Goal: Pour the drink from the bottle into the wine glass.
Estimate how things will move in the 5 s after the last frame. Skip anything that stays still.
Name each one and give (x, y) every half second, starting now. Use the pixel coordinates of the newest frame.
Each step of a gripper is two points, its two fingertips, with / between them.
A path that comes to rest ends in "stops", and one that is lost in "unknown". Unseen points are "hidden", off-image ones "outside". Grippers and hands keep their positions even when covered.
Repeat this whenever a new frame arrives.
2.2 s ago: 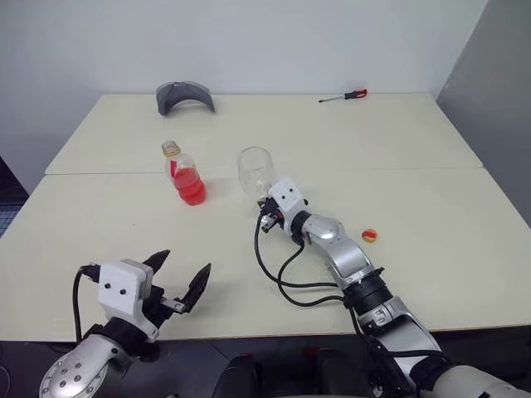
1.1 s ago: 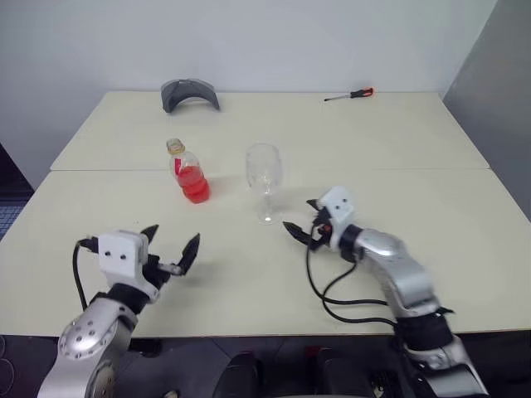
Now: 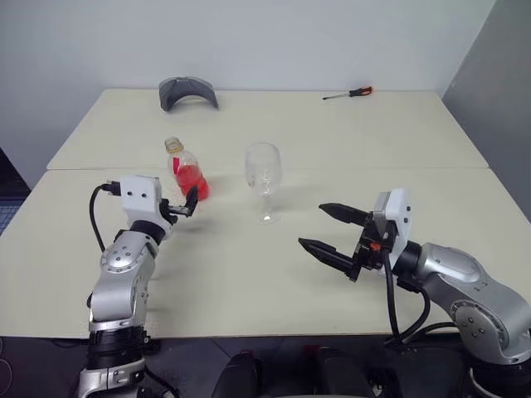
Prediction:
plastic bottle of red drink: (187, 172) (187, 172) (187, 172) (190, 172) (193, 172) (220, 137) (224, 123) (220, 124) (219, 122) (218, 117) (218, 115)
left gripper: (157, 180)/(196, 186) (164, 172)/(203, 178) (172, 165)/(210, 170) (177, 161)/(210, 165) (180, 159)/(207, 163) (212, 125)/(236, 135) (217, 113)/(242, 123) (213, 115)/(238, 125) (212, 113)/(237, 123) (212, 107)/(235, 119) (213, 105)/(230, 127)
right gripper: (298, 240)/(319, 206) (299, 233)/(320, 202) (300, 227)/(322, 197) (300, 224)/(323, 195) (300, 222)/(324, 193) (298, 198)/(325, 170) (287, 175)/(315, 150) (278, 174)/(307, 149) (279, 174)/(307, 149) (276, 172)/(305, 146) (268, 167)/(296, 141)

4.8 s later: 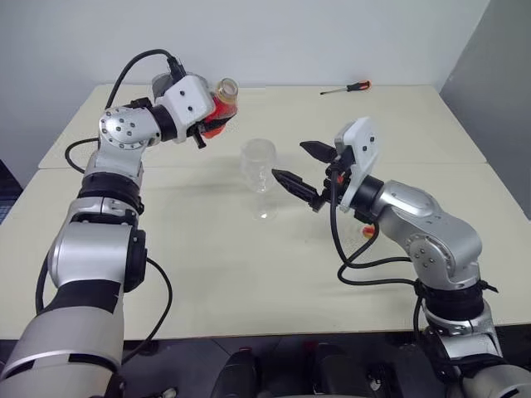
plastic bottle of red drink: (218, 111) (221, 116) (223, 115) (222, 113) (221, 112) (218, 113) (216, 110) (215, 107) (214, 104) (215, 102) (214, 99)
left gripper: (212, 102)/(233, 117) (219, 102)/(226, 128) (223, 98)/(225, 127) (223, 95)/(224, 126) (224, 95)/(223, 125) (230, 99)/(221, 125) (233, 97)/(220, 122) (234, 95)/(220, 120) (233, 94)/(219, 118) (233, 91)/(219, 116) (232, 89)/(218, 113)
right gripper: (271, 170)/(300, 143) (266, 166)/(294, 140) (264, 165)/(292, 139) stops

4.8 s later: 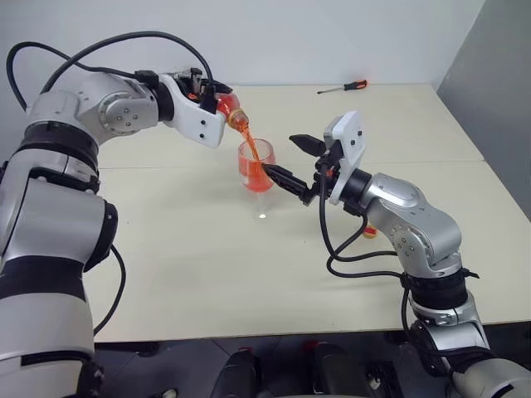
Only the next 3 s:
plastic bottle of red drink: (215, 100) (212, 98) (215, 98) (211, 87) (187, 89) (184, 131) (181, 172)
left gripper: (232, 90)/(218, 114) (231, 87)/(217, 112) (231, 84)/(221, 112) (209, 70)/(217, 97) (179, 79)/(205, 87) (173, 119)/(199, 124) (166, 159)/(193, 162)
right gripper: (261, 164)/(289, 138) (262, 164)/(290, 138) (262, 165)/(289, 138) (265, 174)/(292, 145) (282, 210)/(303, 175) (282, 221)/(302, 184) (281, 232)/(301, 192)

